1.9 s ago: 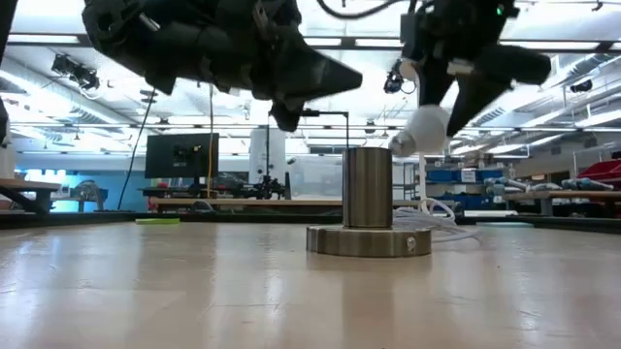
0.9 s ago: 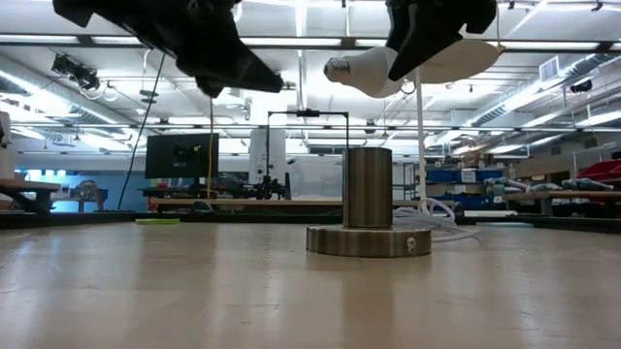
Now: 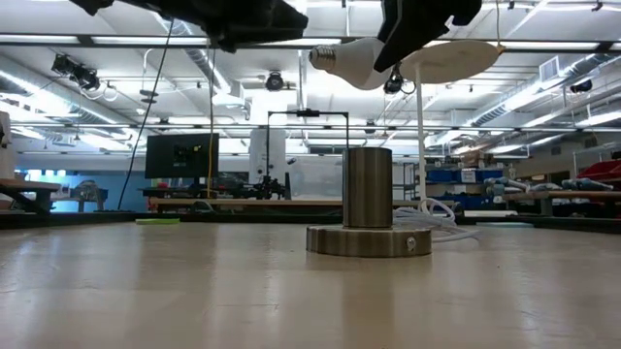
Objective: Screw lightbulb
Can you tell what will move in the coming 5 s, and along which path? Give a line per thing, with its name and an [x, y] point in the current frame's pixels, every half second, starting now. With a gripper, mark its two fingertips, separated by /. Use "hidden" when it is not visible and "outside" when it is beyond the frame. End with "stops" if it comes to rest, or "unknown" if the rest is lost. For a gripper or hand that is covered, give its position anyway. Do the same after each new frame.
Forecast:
white light bulb: [354, 63] [350, 61] [348, 58] [345, 53] [324, 58] [238, 127] [152, 196] [41, 210] [23, 210] [135, 211] [201, 212]
robot's left gripper: [302, 33]/[307, 23] [309, 45]/[317, 36] [311, 47]/[324, 38] [313, 48]/[318, 45] [307, 41]/[312, 36] [299, 13]/[300, 11] [288, 40]/[288, 40] [258, 111]/[258, 111] [233, 139]/[233, 139] [226, 135]/[226, 135] [221, 150]/[222, 148]
robot's right gripper: [378, 69]/[370, 64] [372, 65]/[366, 61] [366, 60]/[362, 58] [366, 57]/[362, 55] [375, 37]/[370, 34] outside [385, 3]/[385, 12] [384, 4]/[385, 21] [378, 14]/[382, 33] [375, 33]/[380, 47] [376, 29]/[378, 46]

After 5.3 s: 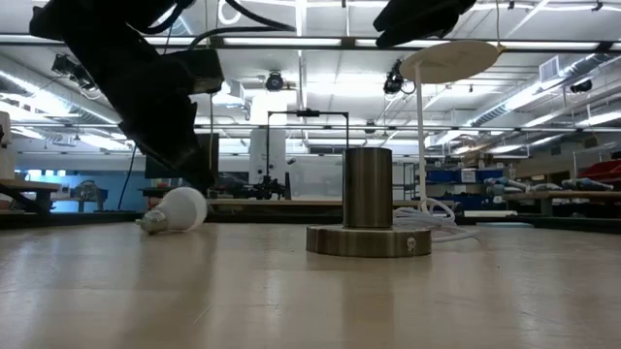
white light bulb: [176, 210] [89, 208] [25, 212] [22, 210] [37, 210] [53, 210] [58, 209] [95, 209] [123, 209] [150, 209] [168, 209]
robot's left gripper: [207, 187]/[211, 185] [148, 206]/[154, 203] [200, 140]/[194, 128] [167, 185]/[167, 176] [189, 192]/[158, 190] [143, 162]/[80, 160] [99, 168]/[15, 170] [145, 144]/[84, 151] [131, 172]/[63, 179] [181, 162]/[135, 173] [224, 155]/[192, 162]
robot's right gripper: [376, 29]/[378, 45] [376, 29]/[378, 45] [379, 25]/[377, 44] [379, 25]/[377, 44] [380, 27]/[378, 46] [381, 27]/[378, 46] [386, 44]/[383, 60] [387, 50]/[383, 65] stops

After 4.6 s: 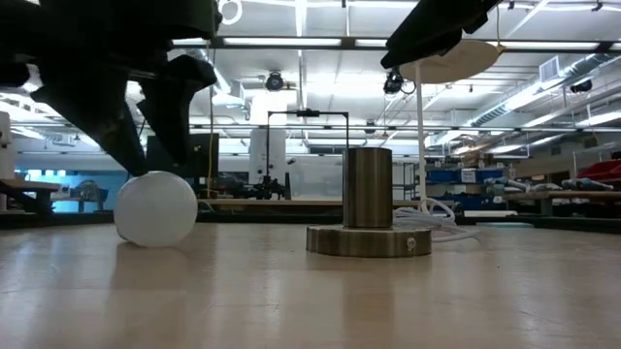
white light bulb: [155, 208] [172, 210] [192, 211] [213, 211] [223, 211] [227, 211] [237, 207] [259, 193] [261, 164] [267, 100] [271, 61]
robot's left gripper: [186, 163]/[142, 173] [220, 158]/[188, 165] [187, 172]/[153, 179] [187, 187]/[166, 193] [192, 206]/[183, 212] [191, 210]/[183, 212] [204, 236]/[200, 241] [235, 209]/[233, 211] [237, 195]/[236, 195] [245, 119]/[245, 111] [257, 87]/[255, 75]
robot's right gripper: [388, 49]/[383, 64] [388, 49]/[383, 64] [390, 48]/[383, 65] [392, 47]/[384, 63] [388, 41]/[380, 59] [388, 41]/[380, 59] [386, 38]/[378, 56] [386, 37]/[378, 55] [380, 26]/[372, 46] outside/[359, 24] outside/[351, 10]

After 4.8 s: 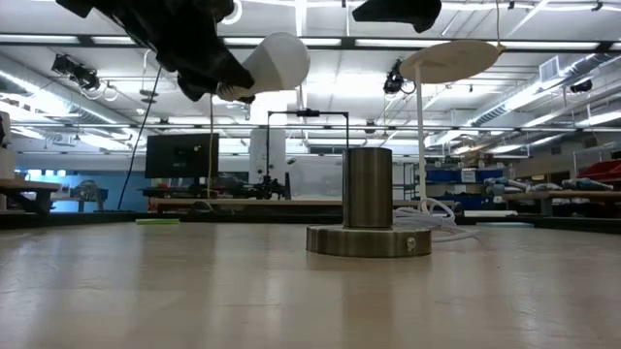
white light bulb: [270, 66] [274, 55] [278, 44] [283, 34] [289, 29] [295, 26] [301, 29] [304, 34] [308, 26] [310, 18] [309, 13]
robot's left gripper: [252, 96]/[251, 85] [261, 79]/[259, 65] [263, 74]/[260, 59] [268, 67]/[265, 52] [277, 56]/[274, 39] [279, 57]/[276, 41] [288, 66]/[285, 52] [289, 70]/[284, 55] [293, 62]/[288, 47] [297, 51]/[293, 35] [300, 48]/[295, 26]
robot's right gripper: outside/[354, 18] outside outside outside/[346, 6] outside/[343, 4] outside/[347, 15] outside/[342, 17] outside/[313, 39] [300, 0]/[304, 46] [304, 12]/[307, 48] [305, 16]/[307, 44]

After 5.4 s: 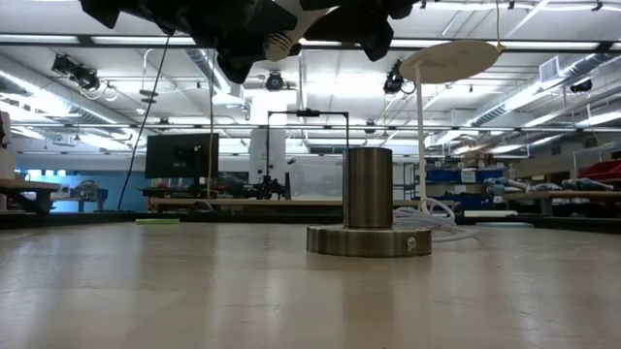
white light bulb: [299, 10] [289, 14] [279, 27] [263, 20] [254, 17] [257, 11] [259, 5] [254, 12] [292, 24] [356, 69] [373, 91]
robot's left gripper: [300, 48]/[295, 25] [299, 51]/[293, 27] [295, 52]/[285, 12] [282, 31]/outside [273, 30]/outside [275, 24]/outside [280, 3]/outside [273, 18]/outside [287, 48]/[276, 11] [368, 84]/[368, 42] [381, 113]/[388, 80]
robot's right gripper: [305, 7]/[306, 35] outside/[312, 25] outside/[321, 9] outside/[349, 3] outside/[352, 8] outside/[355, 13] outside/[356, 10] [374, 1]/[369, 26] outside/[383, 16] outside/[419, 13] outside/[422, 16]

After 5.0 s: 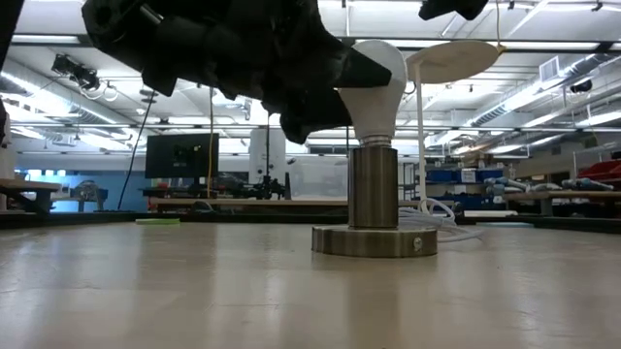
robot's left gripper: [381, 113]/[388, 80] [377, 124]/[384, 93] [377, 123]/[384, 93] [378, 122]/[384, 91] [378, 122]/[384, 89] [377, 125]/[383, 90] [376, 128]/[382, 95] [377, 126]/[383, 92] [377, 127]/[383, 94] [375, 131]/[381, 98] [374, 127]/[378, 92]
robot's right gripper: outside/[422, 16] outside/[420, 16] outside/[420, 13] outside [400, 6]/[400, 6] outside outside outside [371, 22]/[371, 23] [360, 40]/[360, 40] [361, 56]/[361, 56]

